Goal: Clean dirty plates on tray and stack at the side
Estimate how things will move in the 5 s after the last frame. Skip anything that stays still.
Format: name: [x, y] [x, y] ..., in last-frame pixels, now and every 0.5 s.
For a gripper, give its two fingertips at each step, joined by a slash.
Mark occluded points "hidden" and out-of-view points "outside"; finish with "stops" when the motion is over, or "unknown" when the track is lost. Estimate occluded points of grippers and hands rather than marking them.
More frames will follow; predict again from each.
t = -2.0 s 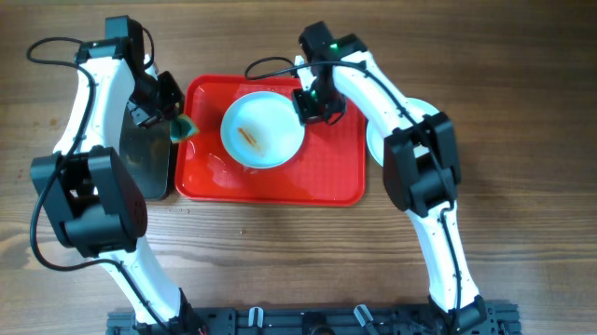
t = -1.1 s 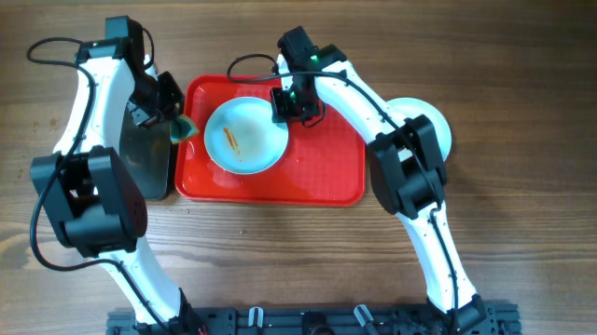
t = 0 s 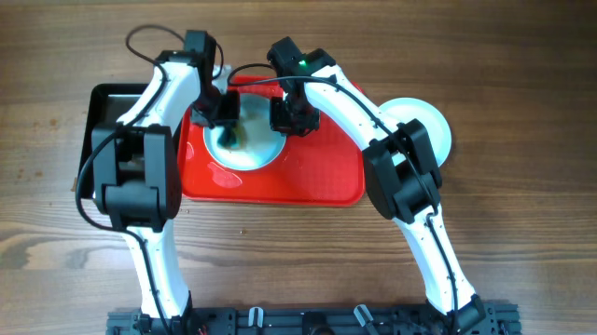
light blue plate: [244, 131] [245, 125] [250, 123] [254, 122] [253, 123] [250, 125] [248, 127] [247, 132] stops
green and yellow sponge: [230, 136] [234, 127] [239, 131] [246, 131] [247, 137] [254, 135] [241, 123] [228, 131] [160, 141] [143, 147] [140, 144]
robot's left gripper: [232, 123]/[233, 123] [235, 116]/[235, 116] [227, 142]/[227, 142] [239, 118]/[239, 118] [232, 133]/[232, 133] [271, 121]/[271, 121] [222, 125]/[222, 125] [234, 140]/[234, 140] [138, 121]/[138, 121] [125, 143]/[149, 127] [105, 131]/[144, 103]
robot's right gripper: [286, 134]/[286, 134] [286, 131]/[287, 131] [286, 133]/[286, 133] [293, 129]/[293, 129] [290, 129]/[291, 129] [290, 129]/[291, 129] [287, 129]/[287, 129] [287, 130]/[287, 130] [287, 130]/[287, 130] [287, 130]/[287, 130] [293, 121]/[293, 121]

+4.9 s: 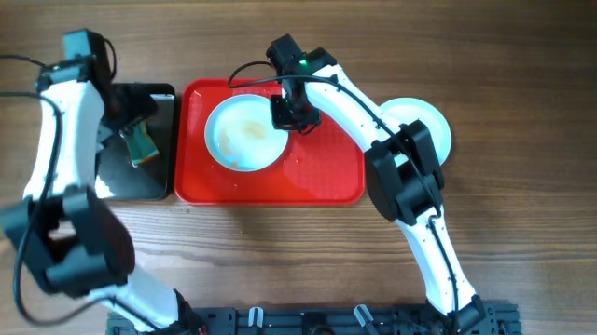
light blue plate: [246, 133] [246, 133] [246, 133] [243, 129] [277, 87] [297, 66] [278, 105] [350, 115] [401, 132] [408, 137] [408, 137]
robot's left gripper: [110, 142]/[148, 116] [110, 126]/[149, 97] stops
robot's right gripper: [288, 127]/[288, 127] [289, 106]/[304, 105] [282, 125]/[298, 127] [279, 133]/[280, 133] [338, 79]/[338, 78] [326, 73]/[326, 73] [301, 103]/[302, 103] [395, 110]/[395, 110] [450, 155]/[450, 155] [448, 136]/[464, 145] [463, 143]/[514, 159]

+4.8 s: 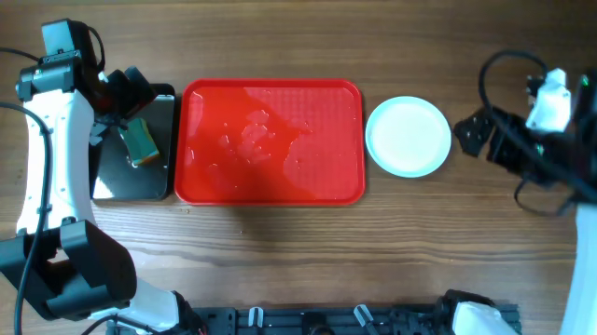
robot's left gripper: [110, 126]/[149, 97] [110, 126]/[149, 97] [110, 126]/[149, 97] [111, 127]/[149, 97] [111, 127]/[149, 97] [121, 105]/[166, 83] [136, 180]/[179, 165] [139, 185]/[180, 170] stops
robot's right gripper: [456, 128]/[503, 148] [464, 129]/[526, 122] [409, 171]/[465, 151] [402, 181]/[452, 165] stops

